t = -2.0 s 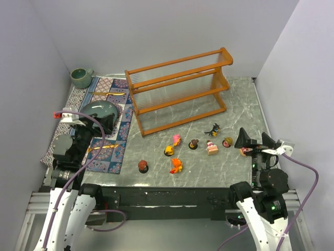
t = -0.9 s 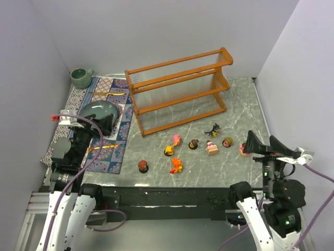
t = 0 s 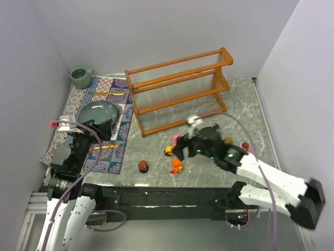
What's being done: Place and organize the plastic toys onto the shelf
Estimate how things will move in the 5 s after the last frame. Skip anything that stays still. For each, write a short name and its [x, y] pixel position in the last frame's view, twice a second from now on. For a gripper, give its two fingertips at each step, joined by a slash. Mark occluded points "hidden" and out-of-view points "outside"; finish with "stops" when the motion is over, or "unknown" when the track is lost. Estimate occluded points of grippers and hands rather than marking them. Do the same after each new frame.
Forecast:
robot's right gripper: [172, 151]/[185, 142] [144, 165]/[154, 153] [139, 168]/[147, 158] [138, 169]/[145, 160] [140, 167]/[145, 160] [148, 145]/[155, 139] [154, 121]/[162, 117] [151, 120]/[159, 117] [151, 120]/[159, 118] [152, 118]/[160, 117] [152, 117]/[160, 116]

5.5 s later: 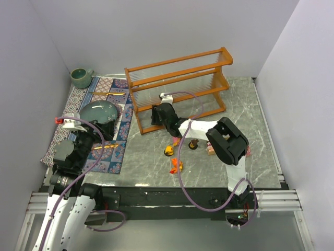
robot's right gripper: [152, 117]/[162, 116] [153, 122]/[166, 120] [158, 129]/[172, 127] [164, 148]/[178, 146] [164, 149]/[175, 148] [164, 149]/[174, 148] [165, 150]/[172, 148] [162, 143]/[170, 141] [166, 121]/[174, 119] [166, 116]/[173, 114] [167, 116]/[173, 114]

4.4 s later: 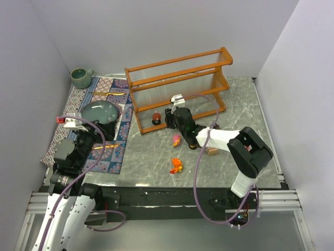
robot's right gripper: [166, 117]/[173, 115] [166, 116]/[173, 114] [166, 115]/[173, 113] [166, 115]/[173, 113] [166, 115]/[174, 113] [167, 116]/[179, 114] [180, 120]/[194, 122] [186, 137]/[200, 142] [189, 140]/[202, 147] [190, 141]/[202, 147] [191, 142]/[204, 148]

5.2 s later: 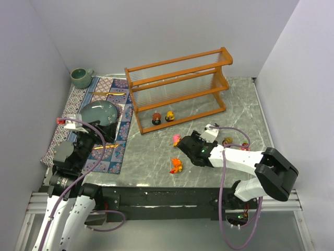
robot's right gripper: [193, 143]/[205, 149] [195, 144]/[208, 150] [194, 142]/[207, 148] [192, 139]/[201, 145] [194, 140]/[201, 145] [193, 140]/[198, 143] [188, 138]/[193, 139] [183, 138]/[193, 137] [185, 137]/[197, 139] [185, 137]/[194, 140] [186, 137]/[193, 139]

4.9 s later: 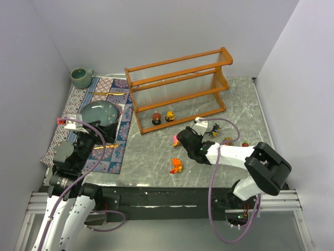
brown-haired figurine: hidden hidden [189, 126] [184, 115] [182, 114] [181, 114] hidden [181, 112] stops
robot's right gripper: [185, 137]/[193, 139] [186, 136]/[191, 137] [189, 124]/[194, 124] [183, 111]/[188, 111] [182, 113]/[187, 113] [181, 111]/[185, 111] [178, 111]/[186, 111] [180, 111]/[191, 111] [201, 120]/[212, 123] [220, 139]/[229, 147] [226, 139]/[232, 146]

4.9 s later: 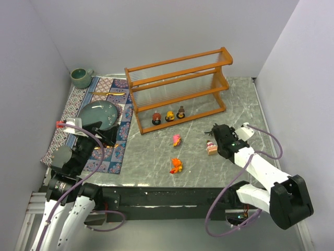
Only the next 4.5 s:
olive-haired figurine: hidden hidden hidden hidden hidden [203, 113] [197, 111] [194, 110] [191, 110] hidden
robot's right gripper: [225, 140]/[232, 146] [227, 138]/[233, 145] [227, 139]/[231, 144] [227, 138]/[231, 142] [222, 128]/[227, 131] [206, 114]/[212, 115] [196, 109]/[201, 109] [192, 108]/[198, 108] [190, 109]/[195, 109] [188, 110]/[196, 110]

